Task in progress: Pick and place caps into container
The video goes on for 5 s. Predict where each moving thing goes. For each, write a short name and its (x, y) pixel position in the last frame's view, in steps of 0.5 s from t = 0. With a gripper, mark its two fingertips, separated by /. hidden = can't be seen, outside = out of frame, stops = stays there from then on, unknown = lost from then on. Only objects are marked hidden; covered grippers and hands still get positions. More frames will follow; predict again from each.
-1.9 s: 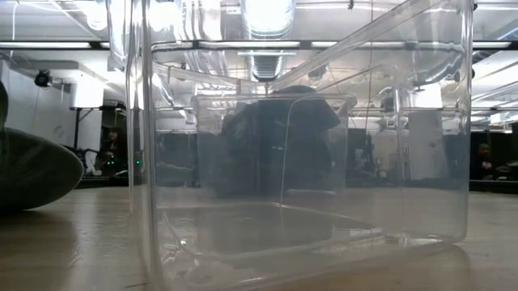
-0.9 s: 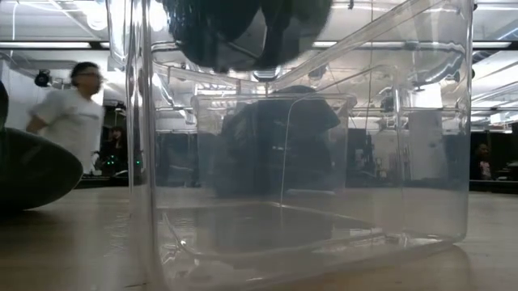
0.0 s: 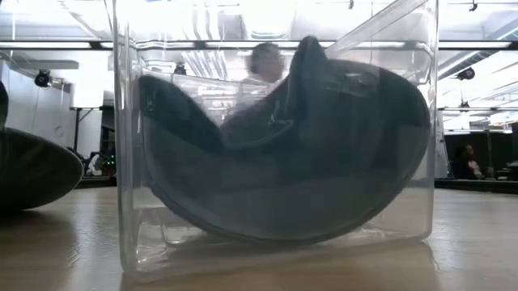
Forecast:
dark green cap: (290, 154) (288, 157) (288, 158) (288, 158) (287, 159) (287, 160) (287, 160) (287, 161) (287, 161) (287, 162) (285, 165)
dark gray cap: (28, 162) (28, 162) (28, 162) (28, 162) (28, 162) (25, 154) (21, 145) hidden hidden hidden (259, 58)
robot's right gripper: outside outside outside outside outside outside (328, 3)/(335, 4) (328, 3)/(335, 4) outside outside outside

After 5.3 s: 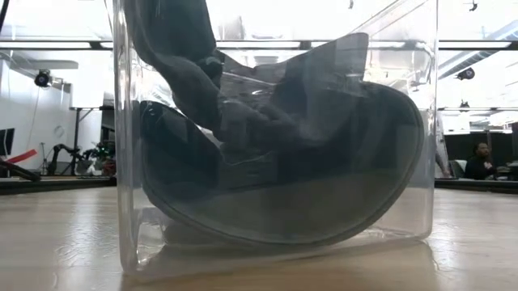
dark gray cap: (247, 87) (245, 94) (244, 101) (243, 107) stops
robot's left gripper: outside outside outside outside (129, 61)/(129, 61) (127, 32)/(127, 32) (116, 53)/(116, 53) (120, 60)/(120, 60) stops
robot's right gripper: outside outside/(337, 10) (337, 18)/(337, 18) (386, 57)/(386, 57) (390, 58)/(390, 58) (391, 73)/(391, 73) (395, 89)/(395, 89) (392, 109)/(392, 109) stops

